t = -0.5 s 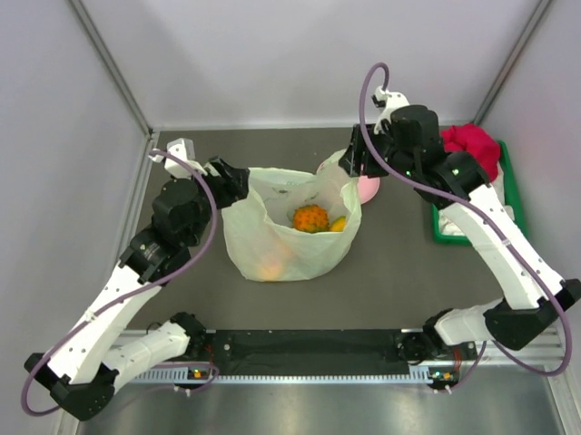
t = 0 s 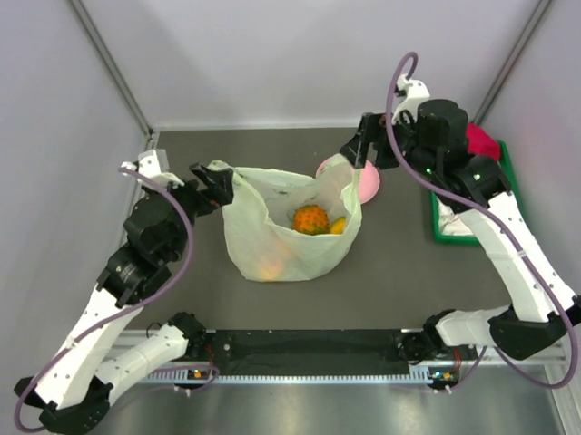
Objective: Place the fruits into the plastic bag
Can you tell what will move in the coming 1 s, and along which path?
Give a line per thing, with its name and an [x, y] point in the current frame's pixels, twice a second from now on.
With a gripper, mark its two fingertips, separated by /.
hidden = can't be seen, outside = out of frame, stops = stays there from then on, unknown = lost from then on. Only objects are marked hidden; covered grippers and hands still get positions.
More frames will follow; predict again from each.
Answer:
robot's left gripper: [197, 180]/[229, 169] [145, 198]/[177, 174] [143, 196]/[175, 170]
robot's right gripper: [342, 148]/[373, 144] [399, 145]/[430, 151] [409, 153]/[441, 163]

